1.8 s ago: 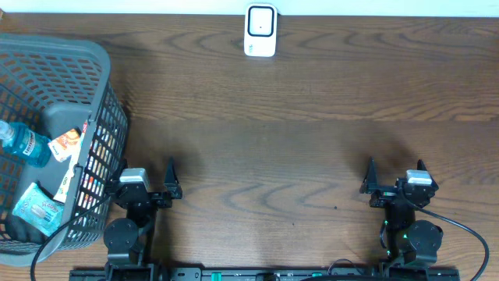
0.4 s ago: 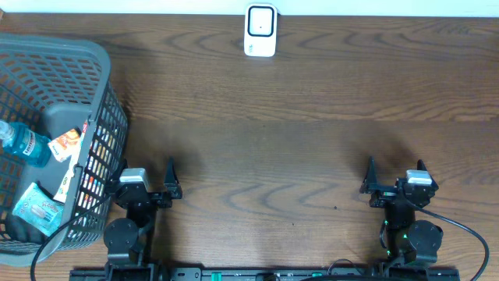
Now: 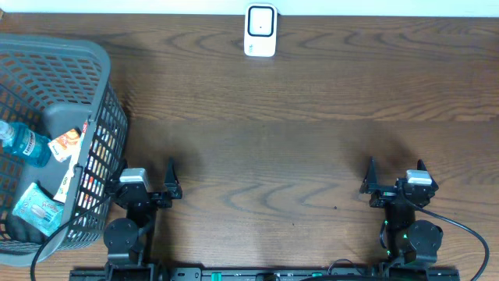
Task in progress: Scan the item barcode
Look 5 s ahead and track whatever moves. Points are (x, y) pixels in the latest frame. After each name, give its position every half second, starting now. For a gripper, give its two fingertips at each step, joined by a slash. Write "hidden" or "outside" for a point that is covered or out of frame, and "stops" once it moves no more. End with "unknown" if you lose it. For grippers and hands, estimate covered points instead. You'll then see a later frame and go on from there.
robot's left gripper: (130, 160)/(171, 159) (130, 160)/(171, 159) (130, 160)/(171, 159) (130, 160)/(171, 159) (130, 160)/(171, 159) (130, 160)/(171, 159) (122, 162)/(164, 158) (135, 151)/(178, 156) (83, 98)/(139, 94) (46, 89)/(101, 68) (4, 165)/(11, 117)

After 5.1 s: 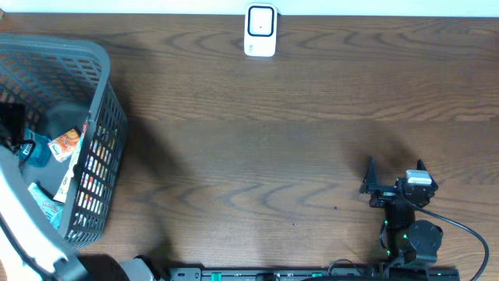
blue mouthwash bottle: (24, 143) (24, 143) (22, 144) (20, 146) (18, 147) (19, 146) (20, 146) (20, 146) (23, 142) (8, 124) (34, 60)
small orange tissue pack: (65, 144) (65, 144) (62, 144) (58, 143) (55, 143) (55, 142) (55, 142) (55, 142) (58, 138) stops
robot's left gripper: (7, 168)/(13, 122) (7, 158)/(23, 119) (3, 162)/(18, 123) (16, 156)/(24, 136) (20, 152)/(26, 139) outside/(15, 110) outside/(3, 104) outside/(26, 121) (14, 135)/(24, 128) (5, 130)/(15, 123) outside/(1, 53)

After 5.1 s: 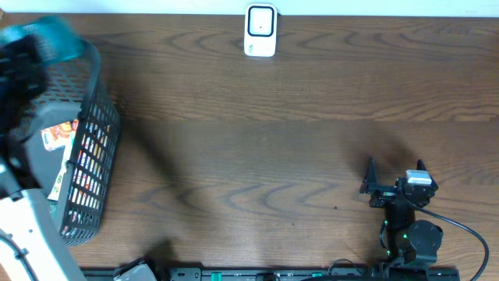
blue mouthwash bottle: (45, 41) (211, 80) (236, 119) (238, 117) (238, 112) stops
robot's left gripper: (29, 46)/(40, 40) (204, 78)/(215, 79) (237, 111)/(245, 117) (236, 111)/(250, 120) (226, 94)/(257, 115) (148, 70)/(196, 74) (15, 144)/(36, 98) (20, 157)/(25, 115) (52, 151)/(58, 117) (59, 146)/(63, 132) (26, 136)/(29, 124)

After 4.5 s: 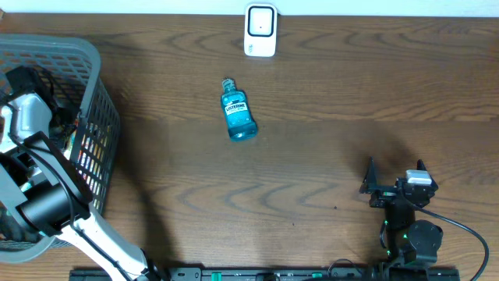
robot's left gripper: (59, 146)/(63, 132) (26, 136)/(29, 124) (83, 88)/(89, 76) (206, 109)/(218, 106) (264, 143)/(274, 144) (246, 128)/(283, 135) (84, 87)/(137, 67) (26, 181)/(21, 133) (62, 166)/(39, 135) (95, 164)/(78, 142) (83, 150)/(82, 148)

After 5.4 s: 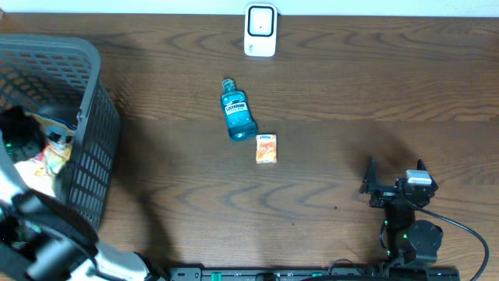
colorful snack bag: (45, 156) (16, 129) (76, 79) (145, 109) (205, 136) (210, 145) stops
robot's left gripper: (42, 140)/(41, 138) outside (101, 55)/(102, 53) (197, 98)/(199, 98) (212, 136)/(214, 137) (202, 123)/(235, 139) (105, 63)/(163, 60) outside/(34, 126) (25, 219)/(47, 176) (56, 234)/(74, 196) (65, 236)/(84, 200)

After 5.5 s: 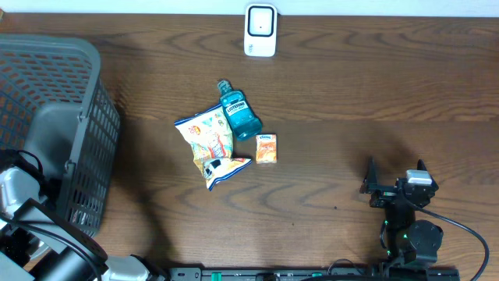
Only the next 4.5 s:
robot's left gripper: (68, 224)/(79, 202) (62, 206)/(72, 183) (43, 199)/(58, 163) (48, 192)/(66, 155) (66, 192)/(81, 158) (63, 181)/(72, 162) (60, 171)/(68, 151) (10, 137)/(16, 111) (130, 103)/(146, 87) (271, 106)/(292, 101)

